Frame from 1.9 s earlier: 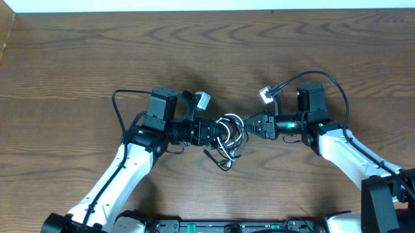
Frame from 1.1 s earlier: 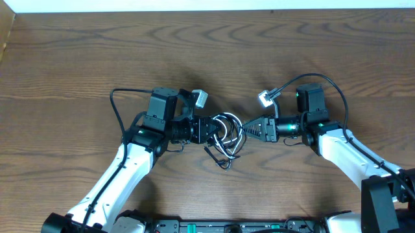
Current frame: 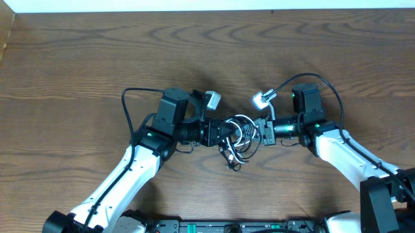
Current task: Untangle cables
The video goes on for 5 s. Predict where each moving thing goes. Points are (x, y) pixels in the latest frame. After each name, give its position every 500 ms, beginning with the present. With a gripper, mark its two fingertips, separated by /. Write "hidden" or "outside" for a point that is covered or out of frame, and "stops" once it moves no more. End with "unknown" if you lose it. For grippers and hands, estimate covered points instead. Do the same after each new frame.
white cable: (240, 137) (246, 131) (254, 123) (256, 121) (250, 124) (241, 129) (240, 131) (238, 135) (245, 133) (258, 127) (244, 128)
thick black cable: (241, 139) (250, 135) (259, 127) (262, 120) (256, 122) (248, 126) (247, 128) (248, 132) (254, 133) (264, 131) (250, 132)
thin black cable: (240, 148) (246, 145) (252, 139) (255, 132) (251, 132) (245, 135) (244, 137) (243, 143) (248, 144) (257, 142) (246, 143)
robot's left gripper: (234, 130)/(234, 130) (234, 133)/(235, 133) (234, 133)/(235, 133) (204, 132)/(213, 131) (215, 115)/(226, 116) (222, 119)/(232, 121) (228, 124)/(234, 125) (230, 126)/(230, 126) (216, 124)/(217, 124) (203, 117)/(208, 118) (227, 129)/(237, 133)
robot's right gripper: (237, 132)/(237, 132) (253, 134)/(253, 133) (285, 118)/(286, 118) (284, 112)/(284, 112) (268, 120)/(268, 120) (258, 121)/(258, 121) (255, 122)/(255, 122) (257, 124)/(257, 124) (280, 132)/(280, 132) (288, 126)/(288, 126) (265, 128)/(265, 128)

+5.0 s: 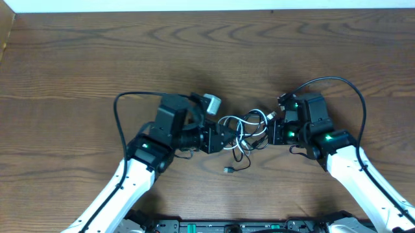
white cable: (244, 128) (236, 132) (232, 135) (229, 133) (218, 125) (215, 127) (214, 129) (222, 131) (221, 132) stops
thick black cable: (250, 132) (243, 132) (239, 134) (237, 133) (228, 125) (223, 126) (220, 128) (231, 131) (233, 130) (236, 130) (237, 128)
thin black cable: (246, 143) (239, 145) (233, 145) (226, 143) (221, 136) (215, 138) (213, 140) (222, 141) (221, 141) (219, 141) (218, 138)
robot's left gripper: (227, 129)/(237, 133) (228, 133)/(237, 136) (225, 127)/(234, 129) (231, 127)/(232, 127) (220, 121)/(221, 121) (211, 127)/(212, 127) (212, 124)/(213, 124) (227, 130)/(228, 130) (229, 134)/(230, 135) (219, 129)/(220, 130) (211, 123)/(212, 123)
robot's right gripper: (265, 128)/(265, 128) (250, 127)/(250, 127) (245, 129)/(245, 129) (273, 136)/(278, 136) (285, 119)/(297, 121) (242, 123)/(249, 119) (229, 136)/(234, 131) (233, 130)/(237, 127) (257, 137)/(257, 137) (286, 134)/(286, 134) (307, 134)/(307, 134)

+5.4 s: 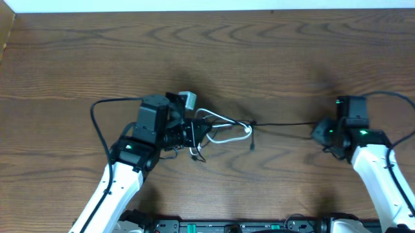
white cable: (217, 131) (211, 126) (221, 135) (223, 137) (231, 139) (235, 140) (242, 136) (256, 124) (230, 122) (223, 123) (216, 121)
thick black cable: (237, 125) (223, 130) (227, 154) (229, 156) (234, 155) (236, 145) (246, 141) (263, 134) (235, 126) (227, 124) (222, 120)
thin black cable: (217, 134) (213, 127) (219, 132) (222, 133) (226, 139) (221, 150) (228, 151) (249, 137) (225, 137) (220, 138) (213, 135)
robot's left gripper: (208, 125)/(209, 125) (208, 123)/(209, 123) (221, 130)/(222, 130) (226, 132)/(226, 132) (229, 135)/(230, 136) (222, 139)/(224, 140) (213, 132)/(221, 135) (187, 114)/(201, 116) (199, 111)/(218, 119) (212, 113)/(217, 115) (210, 110)/(211, 110)
robot's right gripper: (320, 132)/(324, 135) (281, 109)/(295, 109) (247, 133)/(258, 120) (239, 137)/(245, 124) (244, 127)/(244, 127) (259, 116)/(259, 116) (292, 122)/(292, 122) (286, 108)/(286, 108) (234, 107)/(234, 107) (232, 110)/(232, 110) (251, 109)/(260, 108)

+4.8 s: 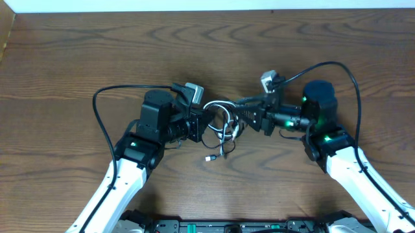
white cable: (221, 123) (209, 118) (211, 117) (214, 116) (221, 113) (223, 112) (227, 121) (241, 128) (253, 120) stops
thick black cable: (228, 122) (213, 118) (213, 118) (217, 118) (221, 113) (223, 110) (229, 113) (241, 108) (248, 113) (247, 120) (247, 120)
thin black cable: (221, 136) (202, 133) (199, 135) (199, 136) (228, 127) (254, 118) (261, 117) (265, 117) (252, 114) stops
robot's left gripper: (213, 113)/(214, 113) (210, 97)/(210, 97) (217, 92)/(217, 92) (221, 93)/(222, 93) (201, 108)/(201, 108) (130, 100)/(130, 100) (115, 101)/(116, 101) (152, 92)/(153, 92) (176, 110)/(187, 109) (176, 114)/(188, 113) (194, 101)/(206, 101)
robot's right gripper: (234, 110)/(239, 104) (246, 113)/(256, 113) (220, 131)/(236, 121) (224, 126)/(232, 120) (277, 120)/(277, 120) (341, 122)/(341, 122) (376, 139)/(376, 139) (359, 97)/(359, 97) (295, 118)/(295, 118) (298, 131)/(307, 137) (292, 111)/(306, 114)

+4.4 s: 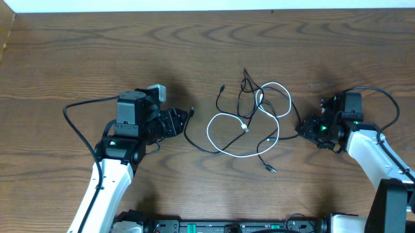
white cable: (255, 123) (255, 123) (255, 123) (255, 123) (250, 129) (245, 137) (243, 141) (244, 141) (246, 141) (251, 131) (263, 122)
thick black cable: (247, 120) (247, 120) (247, 120) (247, 120) (249, 123) (250, 131) (251, 136) (251, 136) (257, 135) (273, 117) (300, 110)
thin black cable: (251, 113) (251, 113) (251, 113) (251, 114) (249, 126) (247, 140) (245, 147) (245, 148) (241, 149) (196, 132) (163, 130)
robot's left gripper: (175, 115)/(187, 113) (186, 106)/(198, 106) (223, 94)/(237, 98) (239, 104)/(249, 107) (255, 114)/(256, 114) (250, 123)/(251, 124) (248, 126)/(248, 126) (247, 127)/(248, 128) (242, 130)/(243, 130) (174, 112)/(175, 112) (108, 107)/(109, 106)
robot's right gripper: (297, 128)/(307, 134) (296, 114)/(309, 117) (290, 112)/(303, 115) (290, 113)/(303, 116) (280, 109)/(296, 110) (267, 104)/(282, 101) (250, 106)/(264, 98) (245, 102)/(258, 94) (255, 103)/(255, 103) (297, 104)/(297, 104) (342, 116)/(342, 116)

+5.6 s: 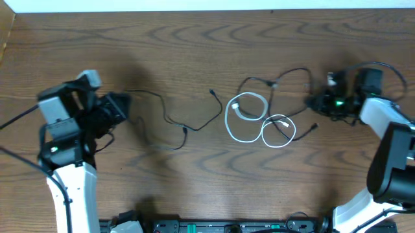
white cable: (258, 122) (260, 124) (263, 127) (263, 127) (263, 127) (263, 127) (263, 127) (263, 127) (263, 124) (263, 127) (263, 128)
thick black cable: (281, 103) (276, 104) (271, 105) stops
thin black cable: (166, 119) (183, 123) (200, 126) (208, 126) (223, 124) (231, 120) (234, 114) (229, 94) (255, 53) (358, 50) (389, 95)
robot's left gripper: (128, 95)/(128, 95) (190, 104)/(191, 104) (213, 116)/(214, 116) (220, 112)/(221, 112) (242, 114)/(242, 115) (239, 113)/(239, 114) (247, 120)/(248, 121) (219, 115)/(225, 119) (207, 115)/(215, 119) stops
robot's right gripper: (307, 102)/(307, 102) (271, 83)/(271, 83) (295, 48)/(295, 48) (287, 75)/(287, 75) (260, 92)/(268, 94) (235, 98)/(242, 104) (236, 99)/(236, 99) (245, 95)/(245, 95) (268, 31)/(268, 31) outside outside

